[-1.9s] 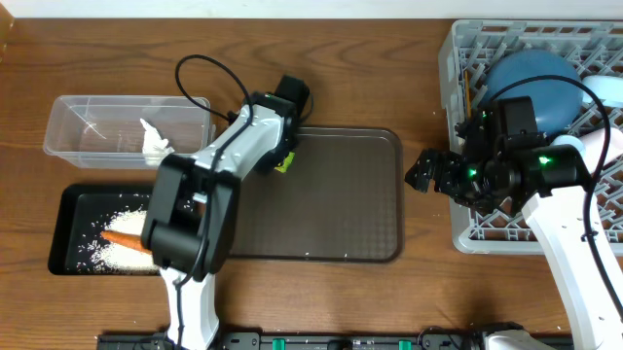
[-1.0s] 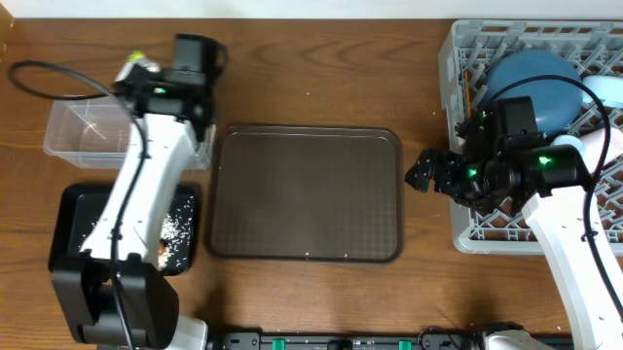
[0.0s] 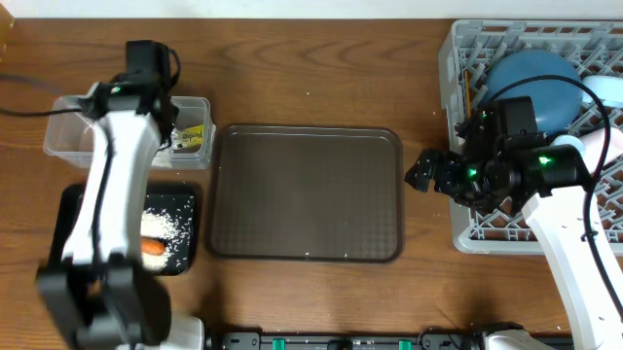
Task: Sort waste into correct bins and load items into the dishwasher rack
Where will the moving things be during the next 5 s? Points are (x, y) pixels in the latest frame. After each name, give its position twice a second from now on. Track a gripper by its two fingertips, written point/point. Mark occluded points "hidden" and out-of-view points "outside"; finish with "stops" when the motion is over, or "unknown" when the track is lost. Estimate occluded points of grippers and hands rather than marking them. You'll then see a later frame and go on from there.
robot's left gripper: (134, 148)/(147, 125) (139, 203)/(154, 175) (158, 267)/(187, 223) (161, 280)/(195, 229) (162, 279)/(194, 230) (153, 283)/(186, 232) (154, 300)/(184, 251) (174, 213)/(210, 189) (186, 203)/(227, 193) (186, 204)/(229, 198) (179, 203)/(223, 196)

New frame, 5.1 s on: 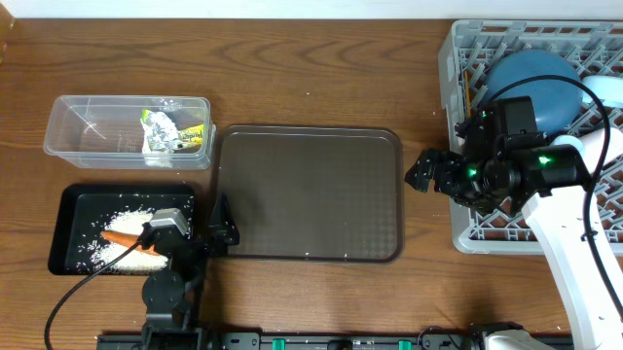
robot's right gripper: (407, 177)/(450, 194) (407, 177)/(450, 194) (407, 177)/(450, 194) (407, 177)/(450, 194) (407, 177)/(450, 194) (427, 172)/(472, 182) (432, 199)/(478, 193) (438, 200)/(483, 193) (449, 198)/(497, 196) (449, 202)/(502, 196) (449, 202)/(502, 196)

